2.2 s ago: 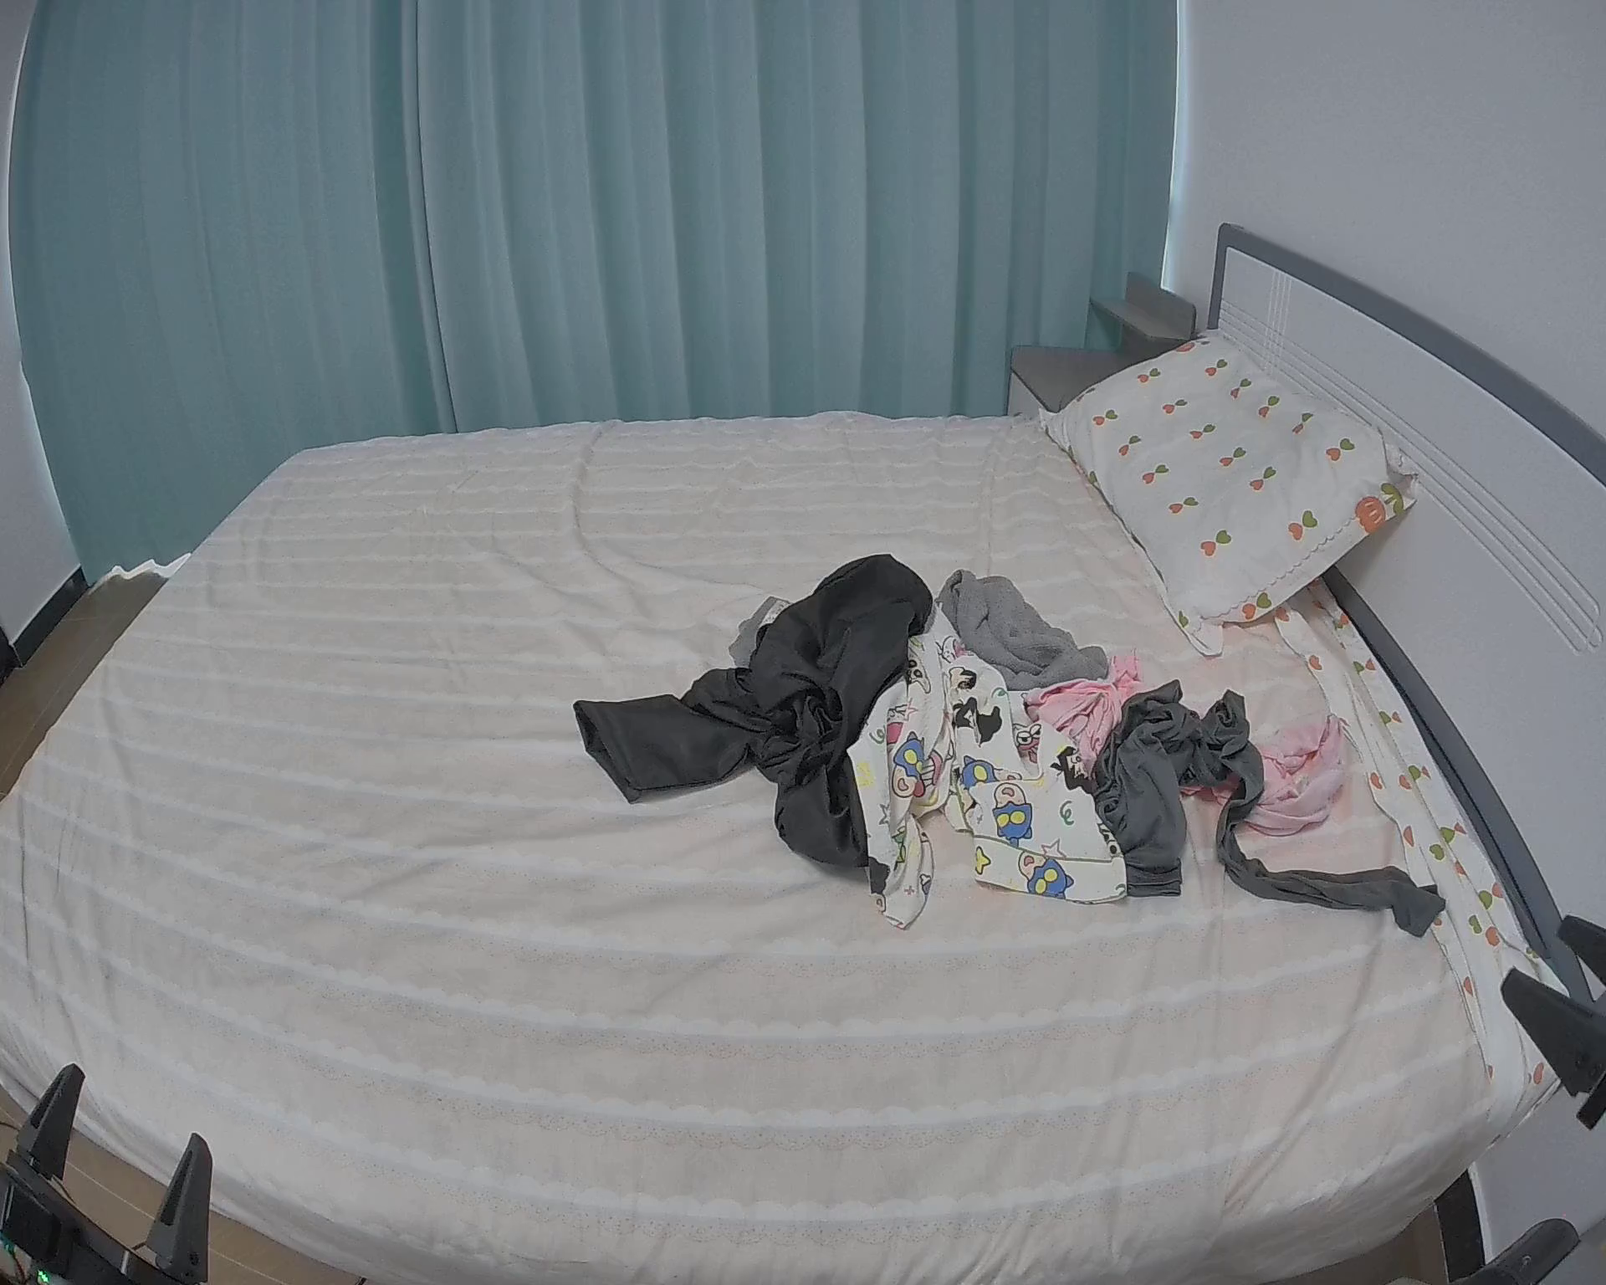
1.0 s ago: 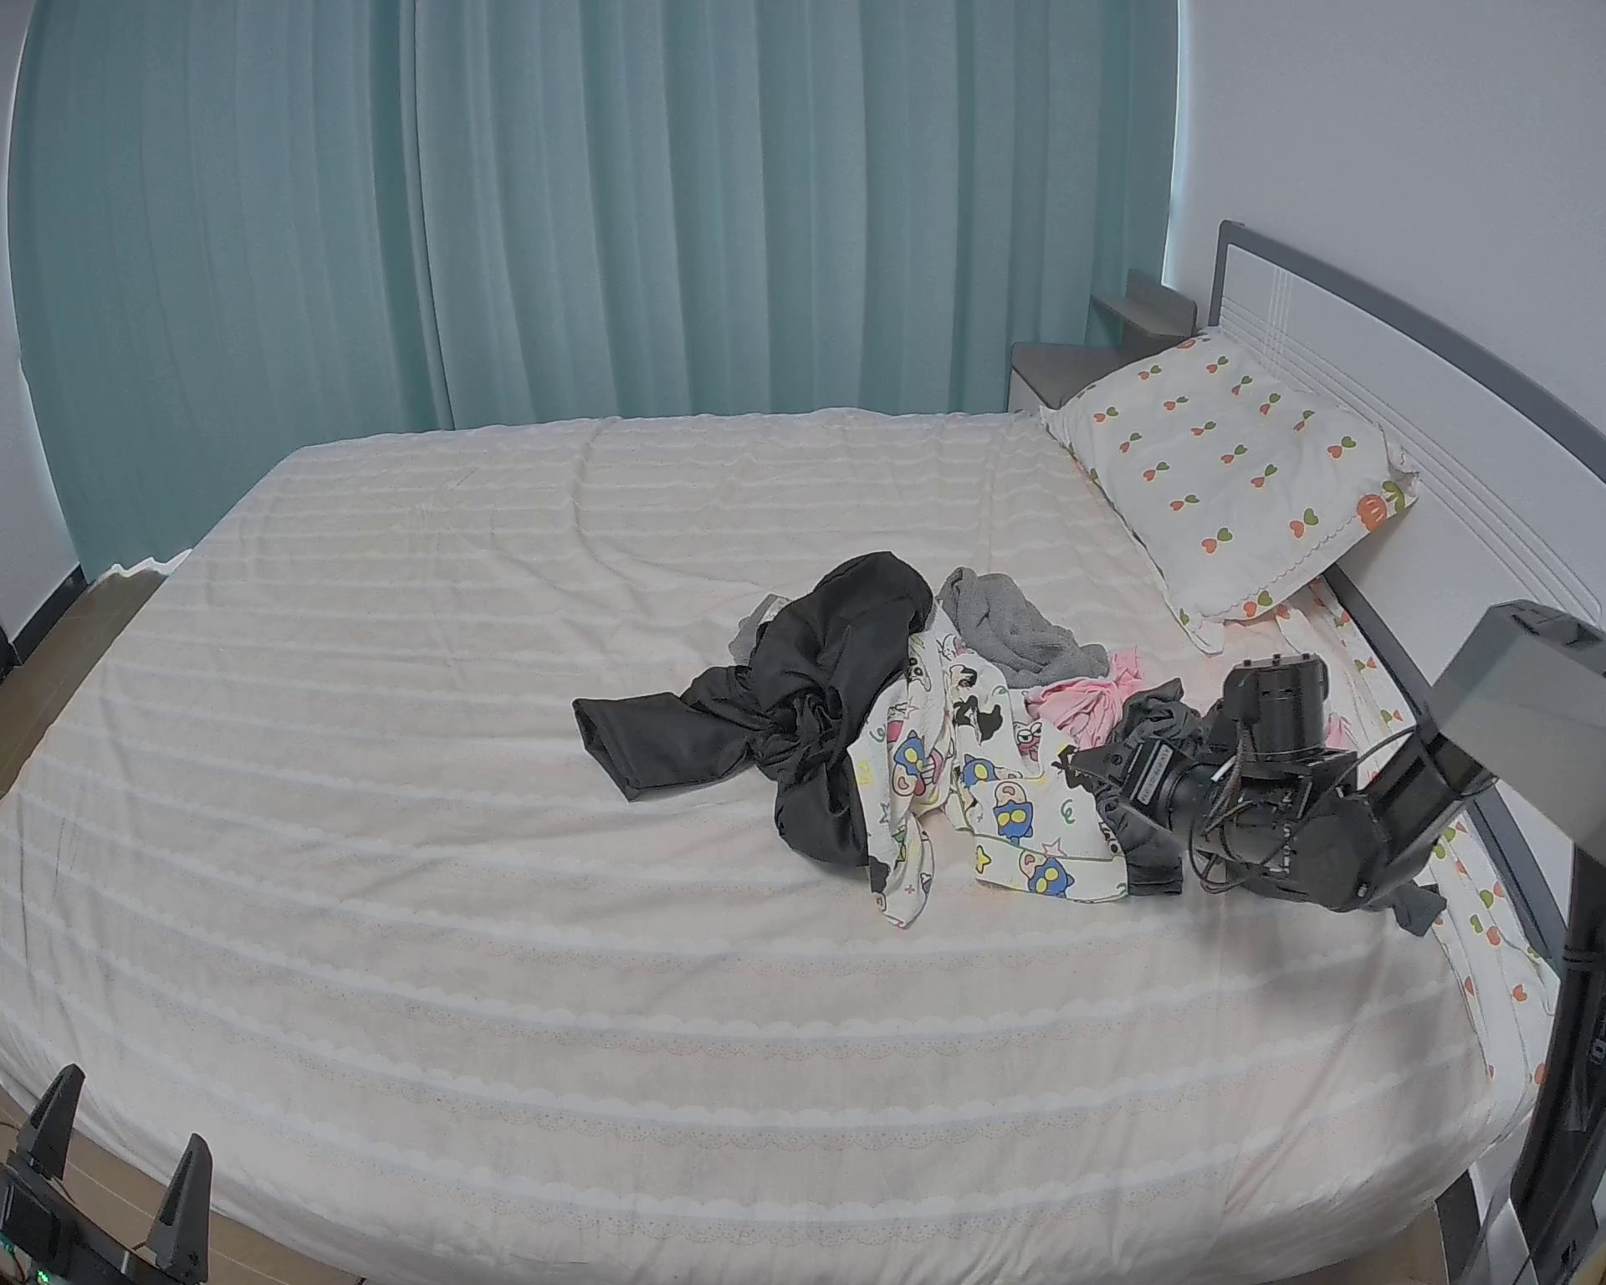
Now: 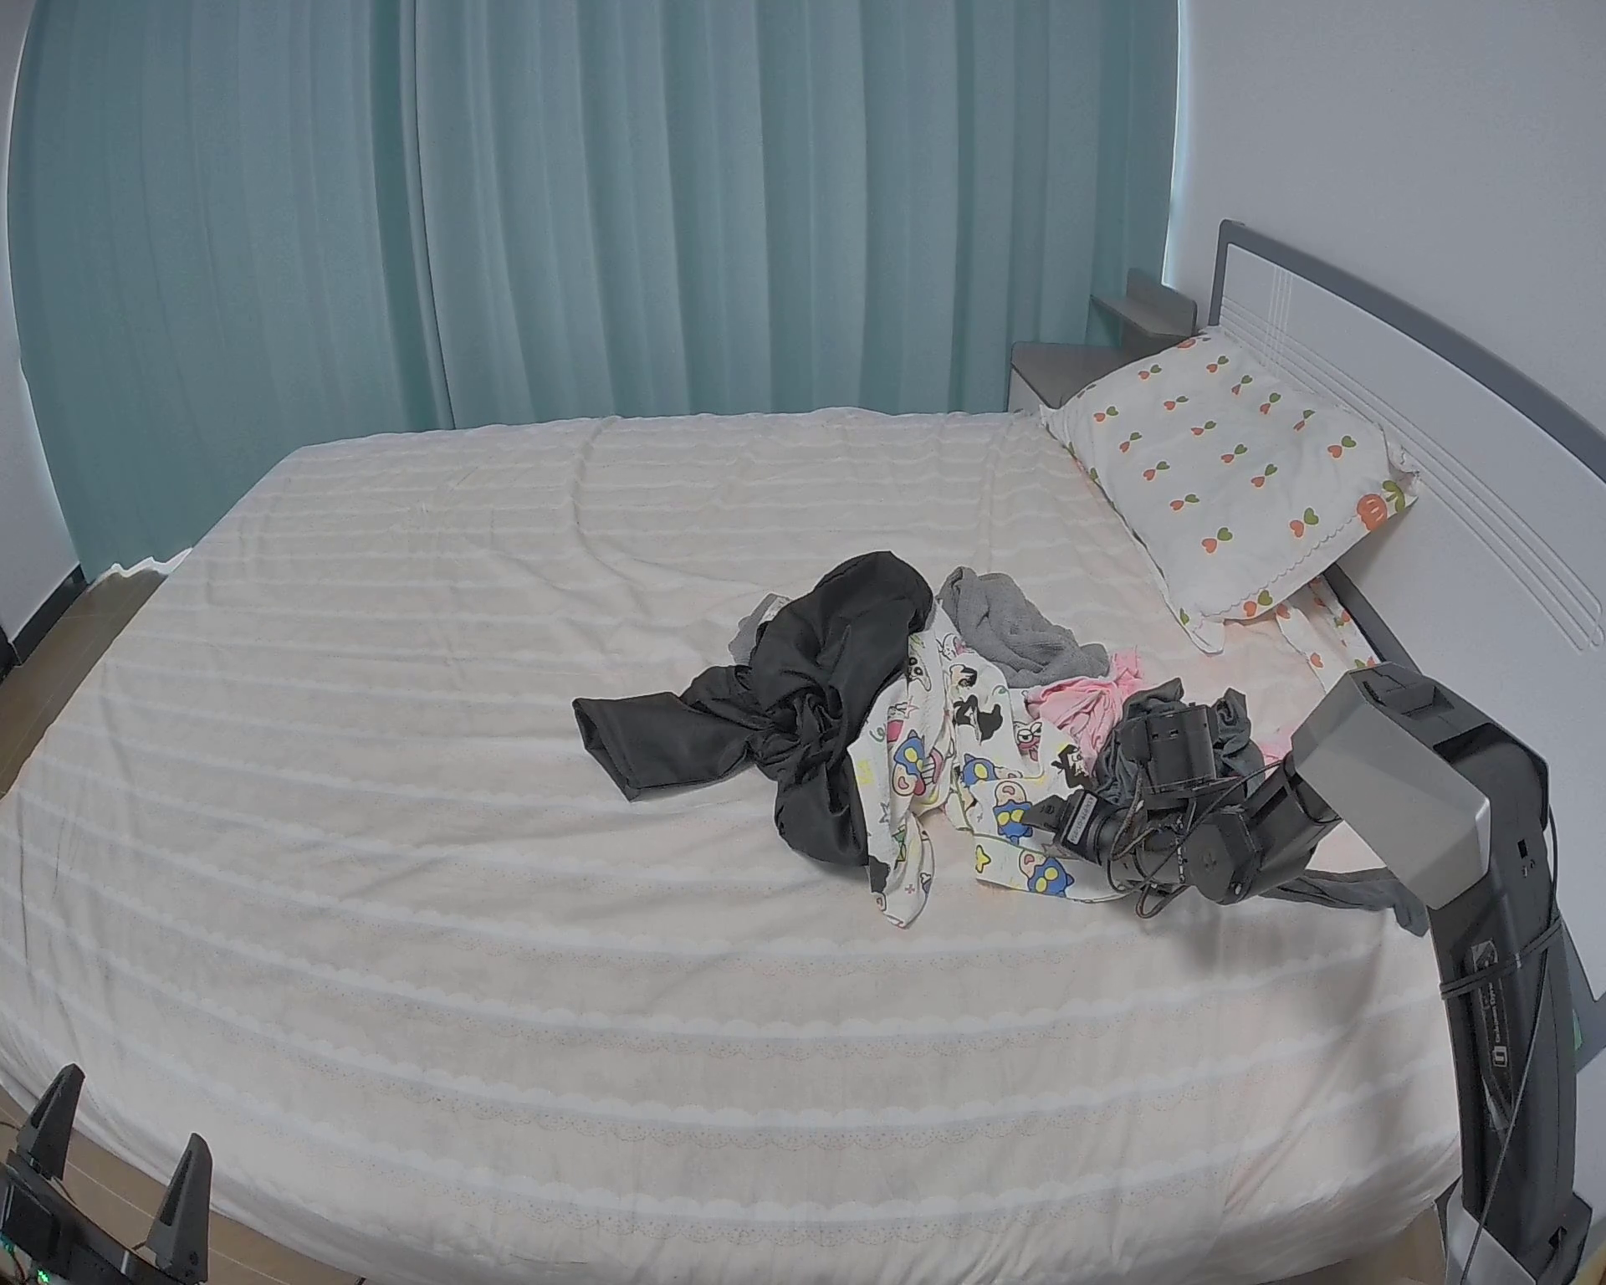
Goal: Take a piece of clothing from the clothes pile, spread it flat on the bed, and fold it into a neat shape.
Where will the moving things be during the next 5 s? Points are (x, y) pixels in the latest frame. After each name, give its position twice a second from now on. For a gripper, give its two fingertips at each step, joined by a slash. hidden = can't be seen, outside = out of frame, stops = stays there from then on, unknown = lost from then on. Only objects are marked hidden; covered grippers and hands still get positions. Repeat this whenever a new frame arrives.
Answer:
white cartoon-print pajama shirt: (971, 778) (969, 775) (971, 786) (973, 792) (978, 830) (983, 875) (987, 917) (978, 943) (980, 892) (999, 830) (1021, 791)
robot's left gripper: (82, 1072)/(198, 1138) (82, 1072)/(198, 1138) (82, 1072)/(198, 1138) (82, 1072)/(198, 1138) (82, 1072)/(198, 1138) (82, 1072)/(198, 1138) (83, 1071)/(200, 1138) (37, 995)/(129, 1066) (274, 952)/(361, 1040) (549, 999)/(655, 1073) (731, 1019)/(851, 1066)
robot's right gripper: (1024, 818)/(1101, 862) (1036, 841)/(1047, 847) (1064, 893)/(1068, 895) (1060, 886)/(1064, 888) (1054, 982)/(1057, 983) (1082, 1063)/(1085, 1063) (1044, 1082)/(1046, 1080) (1042, 1088)/(1044, 1086) (1056, 819)/(1057, 819) (1132, 416)/(1131, 422) (1073, 463)/(1073, 469)

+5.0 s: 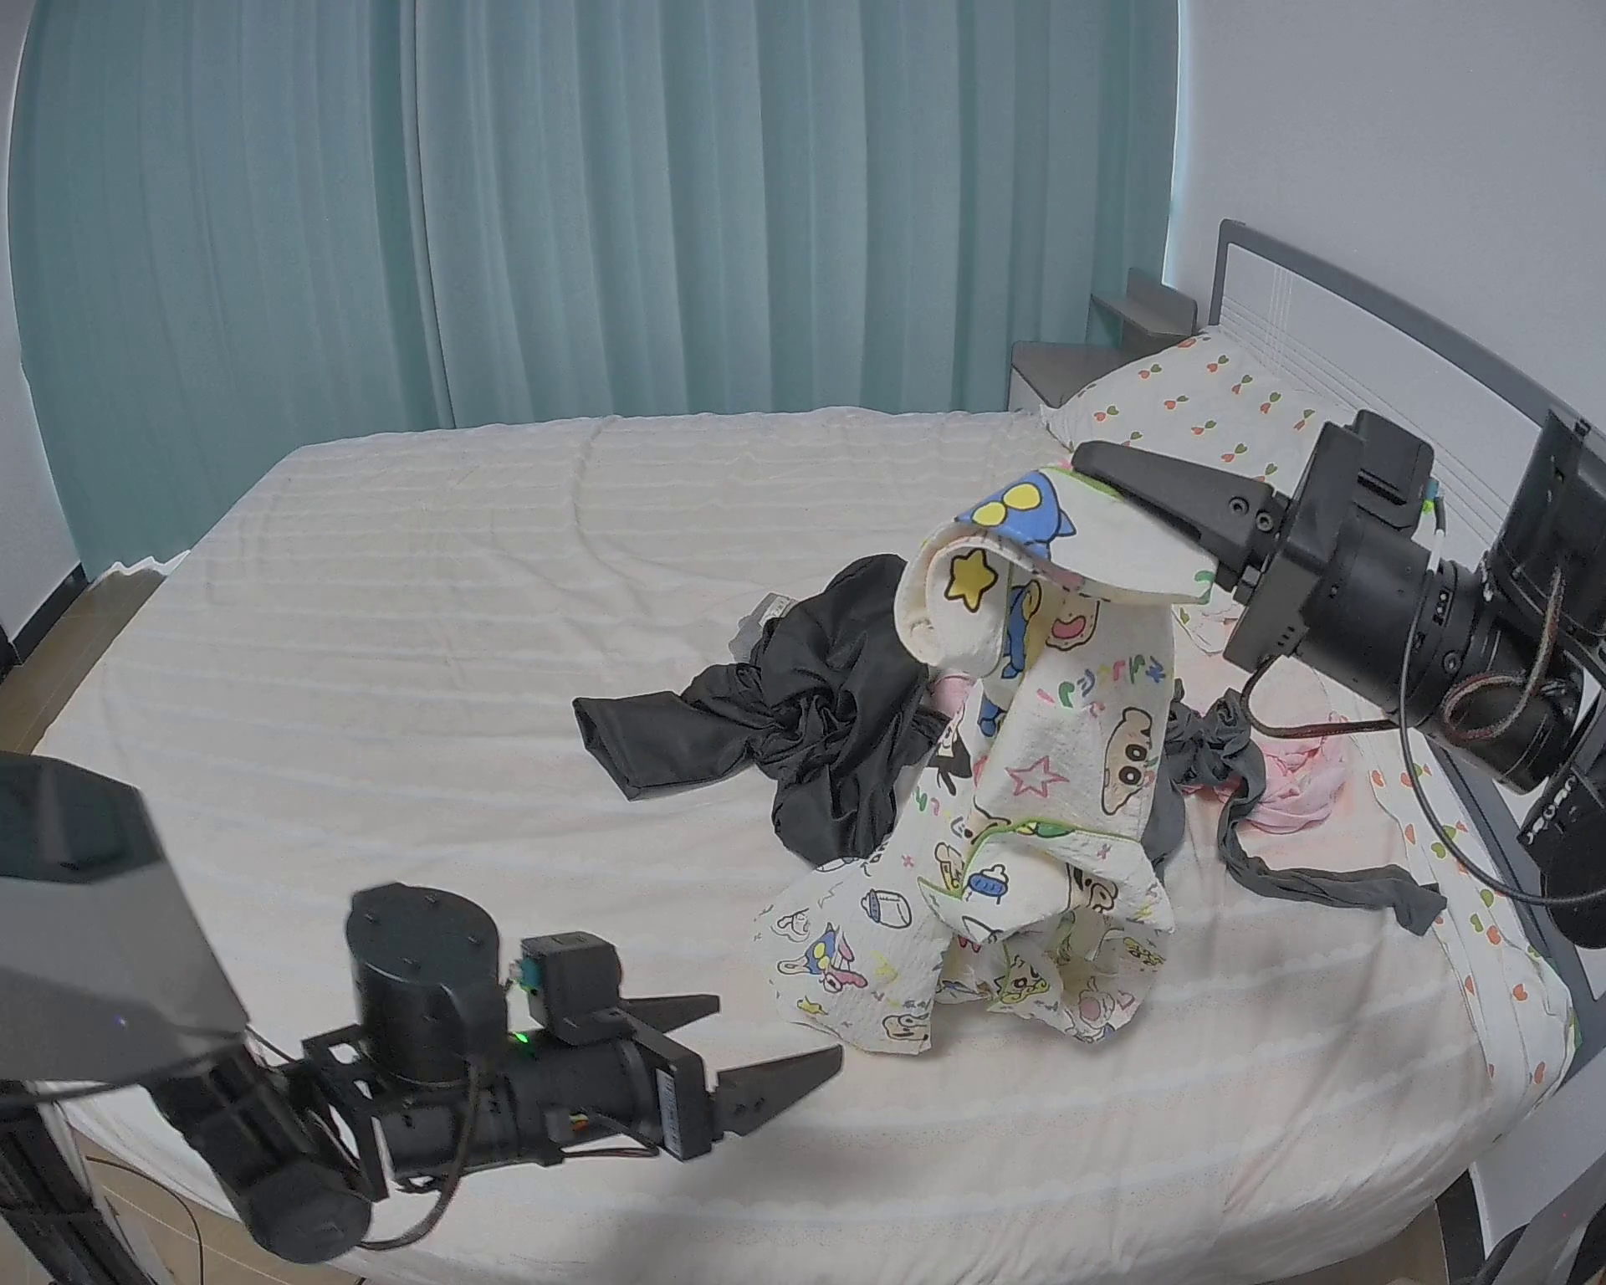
white cartoon-print pajama shirt: (1021, 791) (1009, 765) (1003, 741) (991, 730) (974, 727) (969, 719) (964, 710) (1004, 740) (961, 767) (918, 793) (904, 686)
robot's left gripper: (731, 1019)/(851, 1066) (809, 1065)/(933, 1097) (817, 1008)/(935, 1008) (845, 1007)/(956, 1003) (828, 1004)/(939, 1003) (816, 998)/(925, 995) (852, 1026)/(857, 1026) (776, 1012)/(781, 1011) (624, 786)/(628, 784) (527, 550)/(531, 547) (456, 392)/(460, 388)
robot's right gripper: (1073, 463)/(1073, 469) (1050, 413)/(1050, 421) (1036, 394)/(1036, 402) (1024, 361)/(1024, 370) (997, 369)/(997, 379) (993, 314)/(993, 326) (1015, 307)/(1014, 318) (1089, 361)/(1088, 370) (1175, 507)/(1176, 513) (1222, 401)/(1224, 407) (1271, 260)/(1272, 266)

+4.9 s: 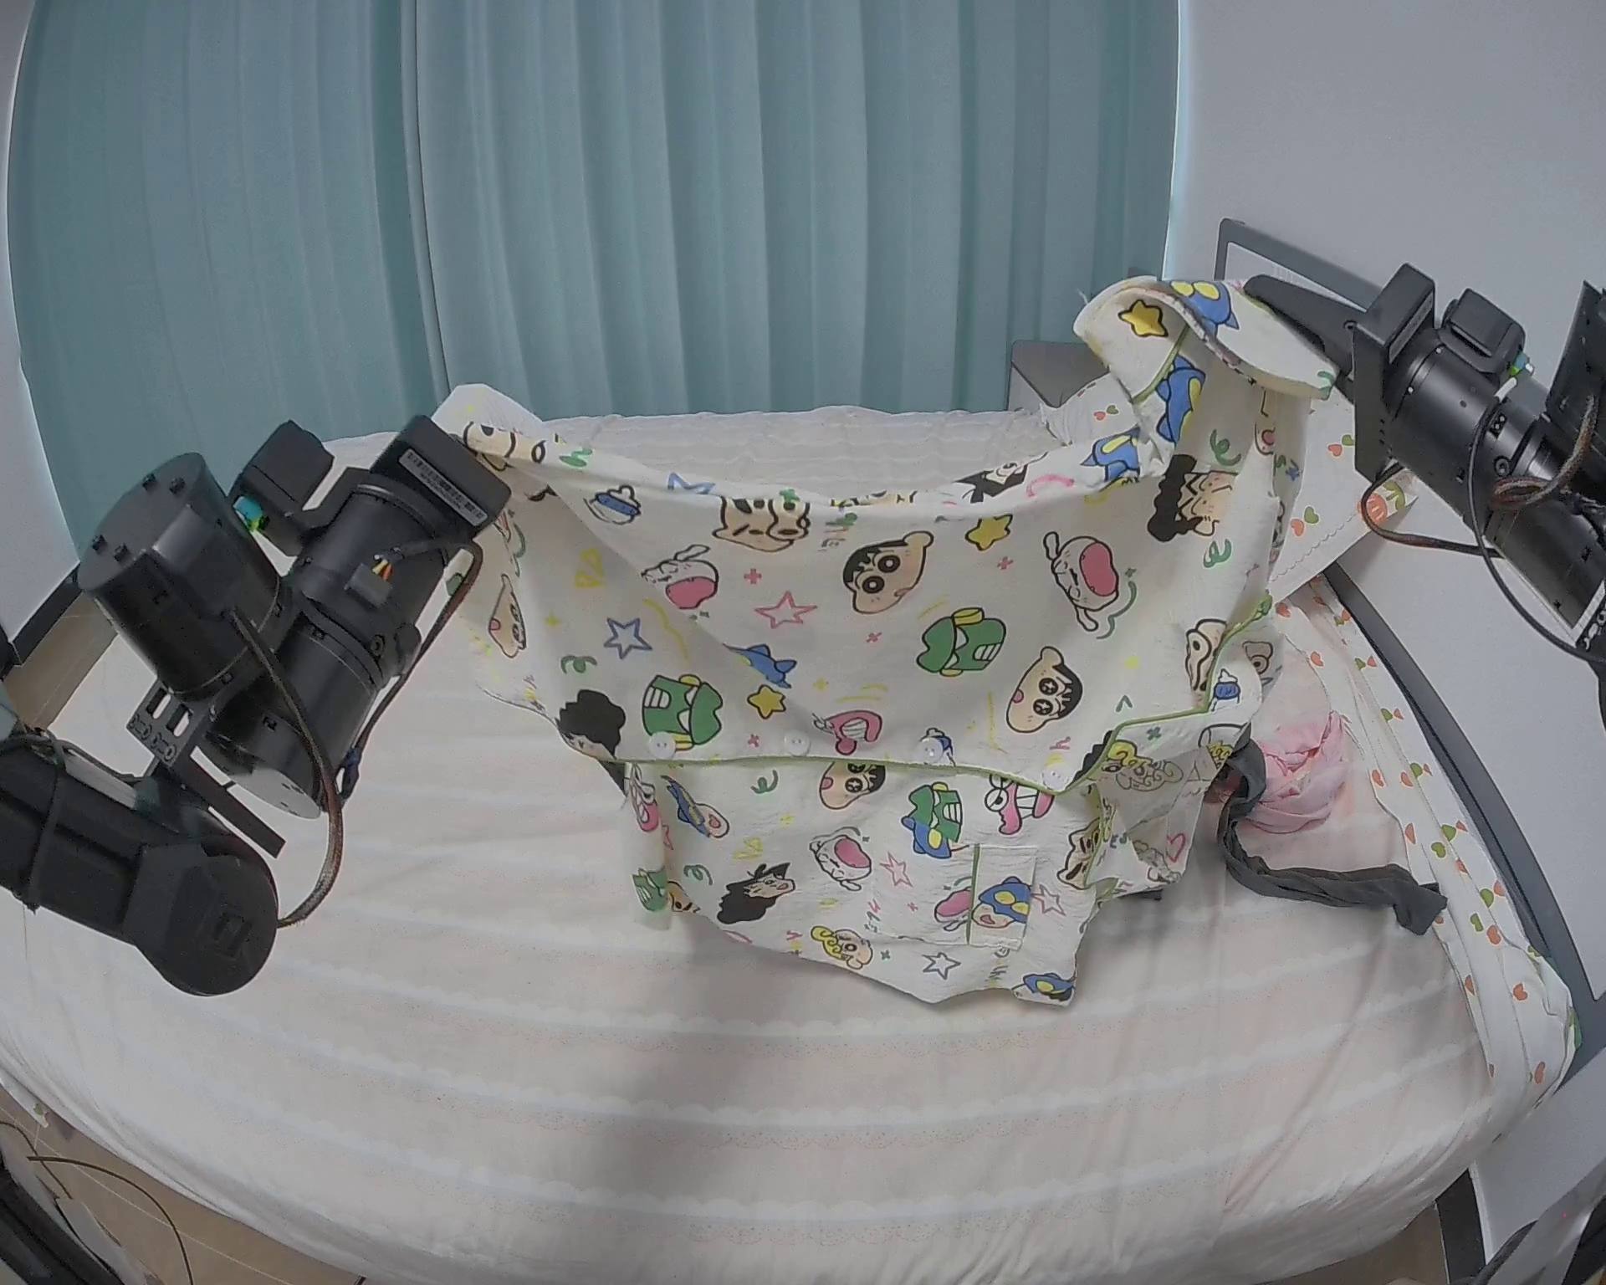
white cartoon-print pajama shirt: (903, 670) (908, 750) (906, 781) (923, 768) (923, 768) (914, 763) (905, 758) (885, 760) (869, 770) stops
robot's left gripper: (470, 398)/(474, 394) (481, 555)/(486, 551) (500, 597)/(504, 594) (499, 605)/(503, 602) (477, 591)/(481, 588) (447, 571)/(451, 568) (422, 541)/(426, 538) (404, 542)/(408, 539) (397, 547)/(401, 544) stops
robot's right gripper: (1261, 273)/(1262, 280) (1253, 362)/(1254, 369) (1257, 413)/(1258, 420) (1263, 408)/(1264, 414) (1255, 410)/(1256, 417) (1230, 397)/(1231, 404) (1180, 383)/(1182, 389) (1141, 399)/(1142, 405) (1118, 407)/(1120, 414) stops

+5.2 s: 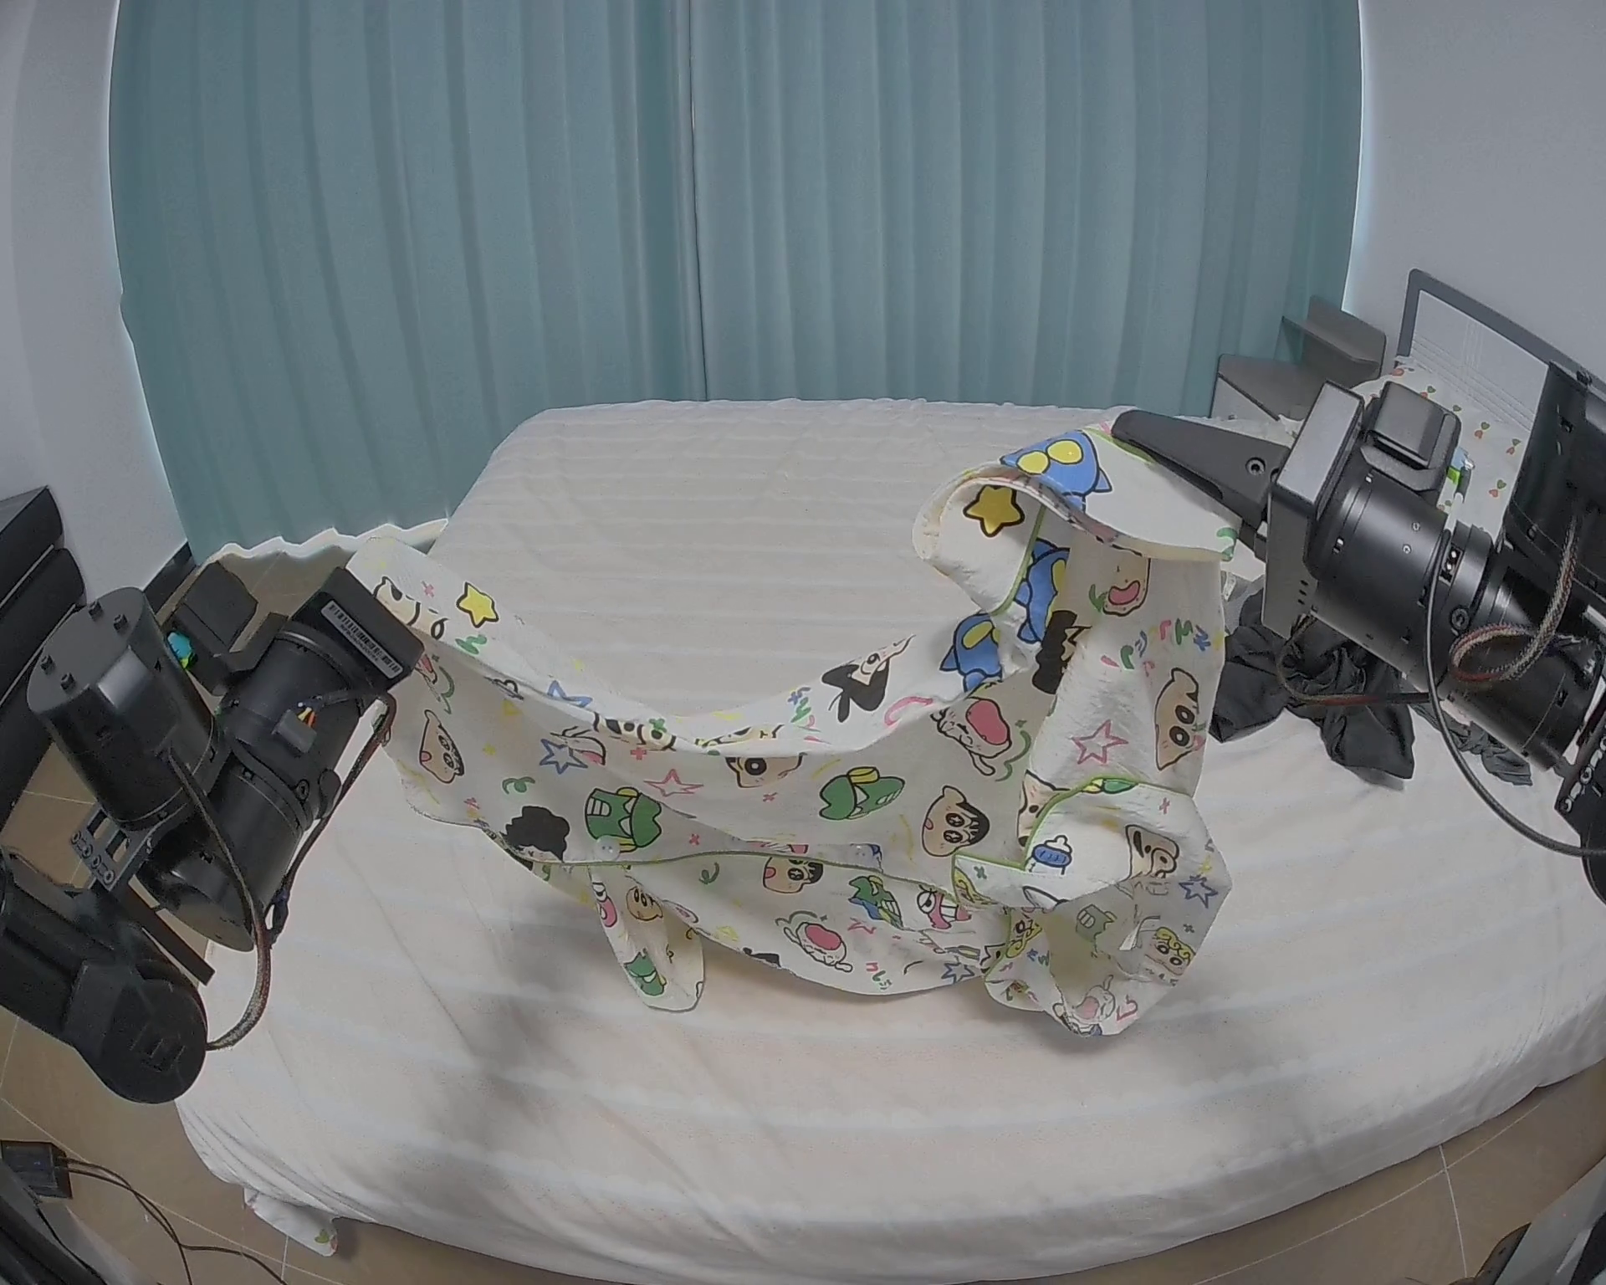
white cartoon-print pajama shirt: (858, 775) (866, 793) (858, 750) (865, 795) (873, 840) (881, 871) (889, 880) (887, 912) (878, 948) (868, 984) (851, 1009)
robot's left gripper: (391, 565)/(394, 562) (378, 592)/(381, 589) (315, 570)/(318, 566) (252, 557)/(256, 554) (303, 650)/(307, 647) (393, 642)/(397, 640) (459, 595)/(464, 592) (515, 615)/(519, 613) (560, 661)/(565, 659) (588, 713)/(592, 712) (536, 738)/(623, 698)
robot's right gripper: (1127, 428)/(1129, 435) (1163, 475)/(1164, 482) (1325, 407)/(1324, 415) (1473, 369)/(1468, 377) (1386, 436)/(1383, 443) (1303, 497)/(1303, 503) (1232, 478)/(1234, 483) (1173, 491)/(1175, 495) (1112, 563)/(1115, 566) (1077, 632)/(1079, 634) (1027, 637)/(1085, 696)

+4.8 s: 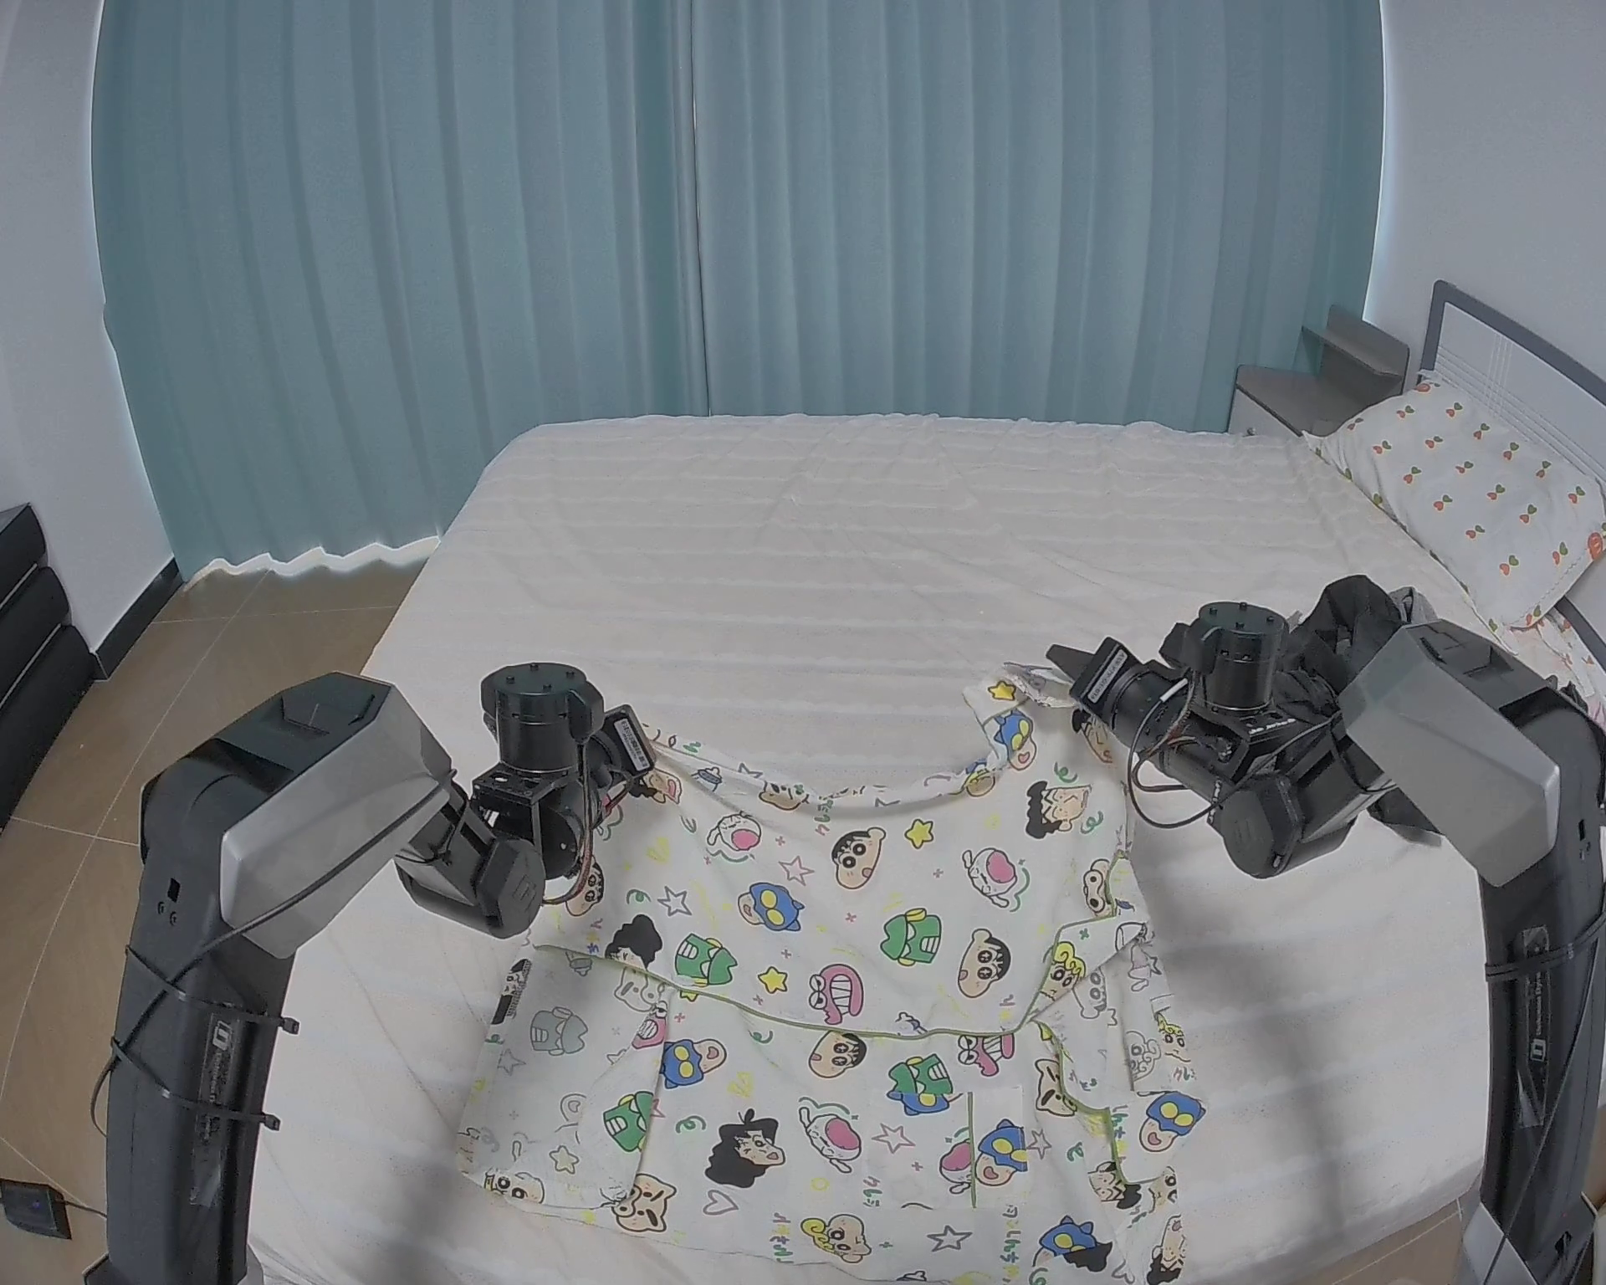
robot's left gripper: (578, 735)/(613, 720) (480, 729)/(563, 683) (450, 762)/(531, 718) (445, 802)/(526, 753) (461, 837)/(543, 777) (479, 929)/(551, 856) (484, 953)/(538, 866) (482, 962)/(536, 876) (482, 967)/(537, 881) (484, 976)/(540, 891) (493, 997)/(552, 916)
robot's right gripper: (1044, 651)/(1081, 684) (1054, 643)/(1106, 709) (1089, 640)/(1125, 720) (1106, 637)/(1137, 724) (1113, 693)/(1162, 772) (1145, 918)/(1211, 945) (1131, 991)/(1199, 998) (1094, 992)/(1165, 996) (1127, 993)/(1130, 994) (1201, 956)/(1205, 956) (1227, 964)/(1248, 965)

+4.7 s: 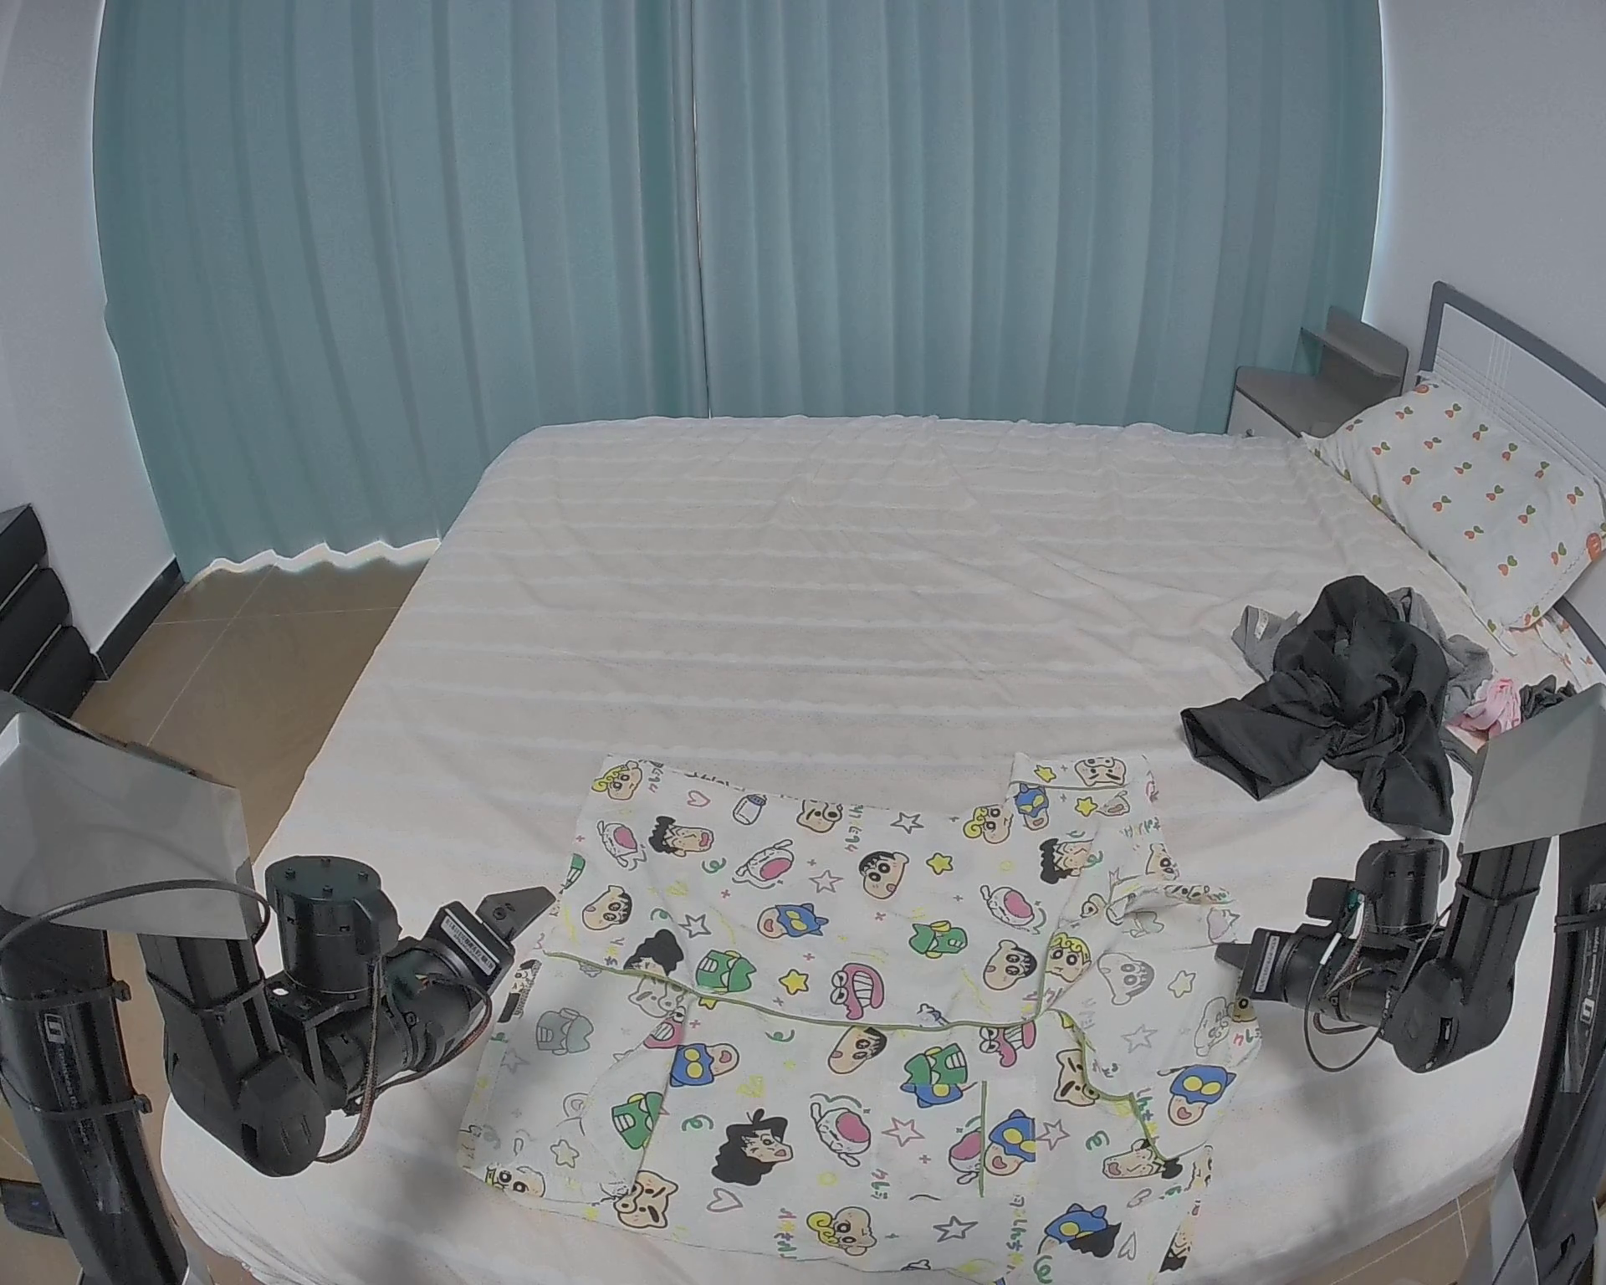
robot's left gripper: (488, 985)/(546, 902) (494, 1003)/(554, 922) (495, 1005)/(554, 924) (495, 1004)/(554, 924) (495, 1006)/(554, 925) (496, 1009)/(556, 929) (513, 1029)/(578, 952) (547, 1100)/(627, 1036) (588, 1150)/(687, 1103) (610, 1150)/(719, 1116) (624, 1125)/(720, 1092)
robot's right gripper: (1229, 946)/(1232, 947) (1203, 970)/(1273, 975) (1210, 1007)/(1283, 1016) (1243, 1004)/(1246, 1004) (1269, 986)/(1272, 987) (1302, 971)/(1305, 971) (1325, 948)/(1329, 949) (1311, 975)/(1314, 976) (1281, 988)/(1284, 990) stops

